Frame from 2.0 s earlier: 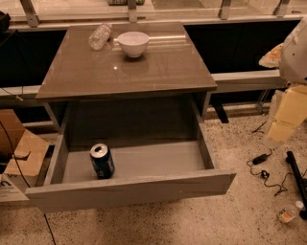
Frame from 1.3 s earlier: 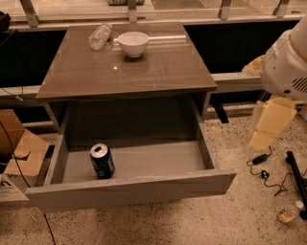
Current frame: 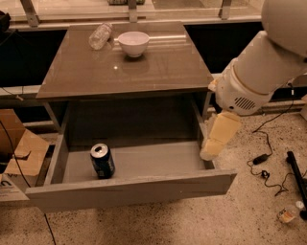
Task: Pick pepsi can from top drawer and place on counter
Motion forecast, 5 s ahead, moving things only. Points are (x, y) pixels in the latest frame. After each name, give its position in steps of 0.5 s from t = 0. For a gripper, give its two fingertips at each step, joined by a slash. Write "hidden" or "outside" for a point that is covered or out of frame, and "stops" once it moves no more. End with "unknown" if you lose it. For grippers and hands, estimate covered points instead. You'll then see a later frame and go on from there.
blue pepsi can: (102, 161) (102, 161) (102, 161) (102, 161) (102, 161) (102, 161) (102, 161) (102, 161) (102, 161) (102, 154) (109, 149)
robot gripper with yellow fingers: (206, 157)/(205, 145) (177, 160)/(177, 148) (156, 165)/(155, 152) (151, 166)/(151, 154) (140, 167)/(140, 155) (127, 168)/(127, 156) (114, 169)/(114, 156) (104, 170)/(104, 157) (97, 172)/(97, 157) (99, 163)/(99, 151) (106, 156)/(105, 143)

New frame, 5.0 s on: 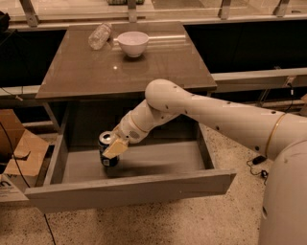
blue pepsi can: (109, 149) (110, 146) (110, 147) (108, 140) (106, 123) (104, 98) (106, 90) (119, 76) (135, 58) (149, 57) (163, 56)
robot gripper with yellow fingers: (106, 156)/(105, 143) (108, 153)/(106, 139) (108, 154)/(106, 140) (106, 147)/(104, 133) (104, 132)/(101, 115) (103, 106)/(99, 89) (104, 99)/(100, 81) (116, 83)/(114, 67) (130, 64)/(131, 50) (145, 62)/(145, 49) (159, 60)/(159, 48)

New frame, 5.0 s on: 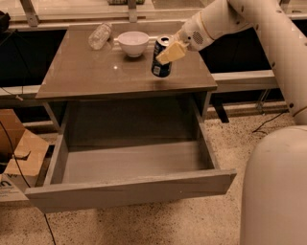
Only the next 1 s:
blue pepsi can: (163, 56) (166, 62) (163, 66)
robot gripper with yellow fingers: (159, 60)/(159, 48) (163, 65)/(163, 52) (163, 70)/(160, 54)

